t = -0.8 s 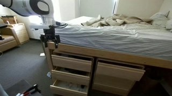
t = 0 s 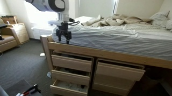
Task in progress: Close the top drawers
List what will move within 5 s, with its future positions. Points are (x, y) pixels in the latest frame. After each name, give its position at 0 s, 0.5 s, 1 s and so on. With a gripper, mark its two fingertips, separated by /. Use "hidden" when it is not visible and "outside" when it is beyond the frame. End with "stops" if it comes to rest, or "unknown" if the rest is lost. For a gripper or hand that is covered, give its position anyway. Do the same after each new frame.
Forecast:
black robot gripper: (60, 41)/(68, 44) (72, 45)/(79, 49) (86, 48)/(91, 53) (101, 51)/(104, 58) (109, 54)/(110, 60) (109, 56)/(110, 61) (107, 62)/(107, 67) (104, 65)/(105, 69) (100, 65)/(101, 69) stops

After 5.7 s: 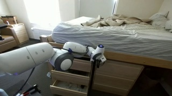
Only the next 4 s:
black robot gripper: (97, 64)/(98, 68) (99, 64)/(100, 68) (101, 67)/(101, 71) (100, 70)/(101, 75) (94, 71)/(95, 76) (89, 72)/(91, 76) (85, 69)/(88, 73) (81, 67)/(85, 69) (79, 65)/(83, 67)

